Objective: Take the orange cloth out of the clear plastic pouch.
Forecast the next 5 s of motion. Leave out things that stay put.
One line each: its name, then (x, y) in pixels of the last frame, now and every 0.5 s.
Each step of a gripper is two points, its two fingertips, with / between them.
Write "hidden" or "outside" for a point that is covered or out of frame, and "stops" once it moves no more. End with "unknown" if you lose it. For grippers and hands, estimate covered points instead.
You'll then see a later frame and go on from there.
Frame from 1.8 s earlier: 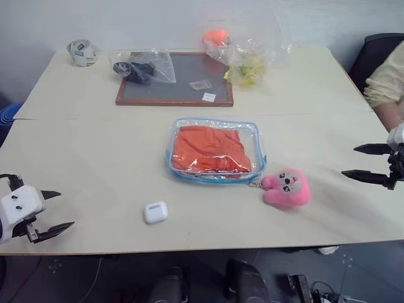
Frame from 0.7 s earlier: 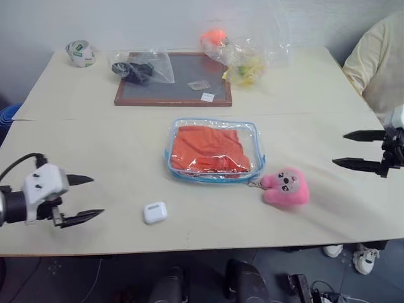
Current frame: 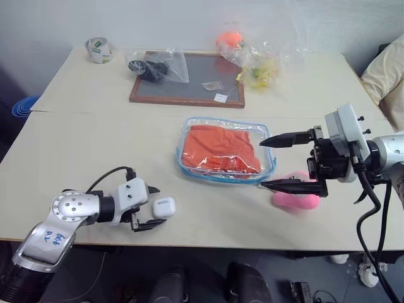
white earbud case: (164, 207) (154, 203) (78, 195) (27, 198) hidden hidden (27, 200) stops
clear plastic pouch with blue trim: (226, 151) (224, 151) (223, 151) (222, 151) (221, 151) (222, 151) (225, 151) (215, 157) (211, 159) stops
orange cloth: (219, 151) (217, 151) (217, 151) (215, 151) (215, 151) (216, 151) (218, 150) (209, 156) (205, 159) stops
left gripper: (160, 191)/(167, 220) (159, 190)/(165, 210) (91, 185)/(94, 195) (43, 190)/(45, 196) (95, 169)/(98, 187) (175, 139)/(176, 169) (194, 157)/(191, 175) (182, 176)/(182, 180) (174, 174)/(174, 190) (163, 160)/(165, 192) (165, 148)/(170, 187)
right gripper: (259, 145)/(259, 184) (257, 145)/(258, 185) (244, 142)/(246, 183) (234, 143)/(237, 181) (242, 144)/(242, 181) (258, 145)/(253, 181) (268, 145)/(259, 181) (266, 147)/(257, 182) (267, 150)/(259, 185) (298, 164)/(287, 191) (312, 182)/(304, 193)

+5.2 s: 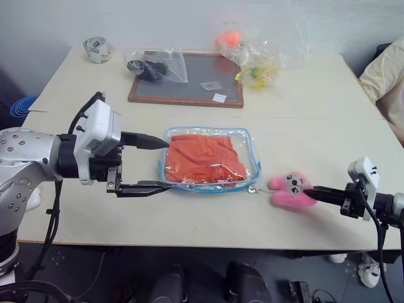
pink plush keychain: (294, 191) (251, 195) (230, 196) (223, 199) (227, 201) (212, 197) (168, 182) (124, 167) (133, 176) (135, 185) (140, 186)
left gripper: (170, 146)/(175, 186) (172, 141)/(178, 181) (186, 148)/(189, 187) (198, 158)/(197, 196) (217, 185)/(219, 203) (208, 195)/(210, 198) (164, 180)/(166, 183) (120, 165)/(122, 167) (150, 166)/(151, 181) (177, 165)/(177, 194) (191, 172)/(189, 181)
right gripper: (307, 188)/(303, 192) (268, 187)/(264, 194) (240, 184)/(241, 203) (229, 182)/(234, 216) (243, 167)/(247, 196) (249, 166)/(252, 184) (252, 169)/(254, 180) (255, 172)/(257, 175) (258, 171)/(260, 189) (263, 172)/(264, 204) (262, 172)/(259, 206)

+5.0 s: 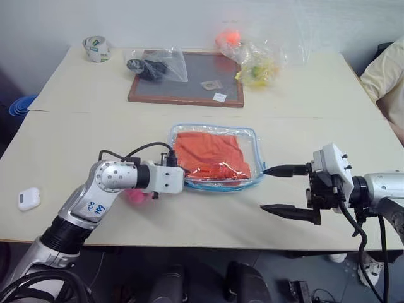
clear plastic pouch with blue trim: (216, 158) (218, 154) (219, 153) (220, 152) (217, 148) (215, 145) stops
orange cloth: (210, 157) (213, 155) (214, 155) (215, 153) (212, 149) (210, 145) stops
pink plush keychain: (140, 186) (142, 182) (144, 179) (148, 177) stops
left gripper: (191, 172)/(189, 181) (196, 157)/(196, 163) (200, 157)/(201, 162) (202, 158)/(203, 163) (200, 158)/(201, 163) (196, 153)/(201, 166) (193, 142)/(206, 171) (200, 146)/(207, 167) (200, 149)/(202, 152) stops
right gripper: (262, 172)/(259, 206) (244, 181)/(242, 198) (226, 170)/(221, 185) (225, 163)/(215, 181) (222, 162)/(214, 178) (220, 162)/(213, 176) (225, 159)/(217, 174) (225, 157)/(216, 172) (220, 153)/(212, 169) (213, 153)/(207, 169) (206, 157)/(206, 169)

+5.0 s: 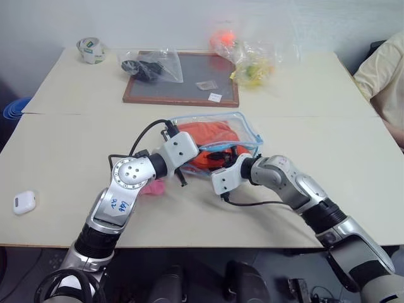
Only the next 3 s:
white earbud case: (24, 203) (16, 210) (17, 209) (21, 205) (28, 199) (22, 206) (30, 199)
clear plastic pouch with blue trim: (213, 145) (203, 139) (202, 140) (207, 141) (204, 144) (206, 164) (209, 162)
orange cloth: (210, 146) (198, 140) (201, 143) (219, 152) (254, 164) (331, 121) (310, 150)
pink plush keychain: (147, 177) (143, 176) (147, 176) (149, 176) (154, 175) (138, 183) (148, 182)
left gripper: (201, 148)/(202, 151) (198, 145)/(199, 148) (195, 140)/(196, 143) (190, 133)/(192, 136) (191, 146)/(192, 150) (187, 177)/(186, 182) (179, 161)/(189, 182)
right gripper: (206, 157)/(206, 169) (196, 142)/(195, 148) (201, 149)/(200, 154) (222, 157)/(222, 162) (275, 152)/(273, 164) (319, 120)/(319, 125) (319, 161)/(310, 184)

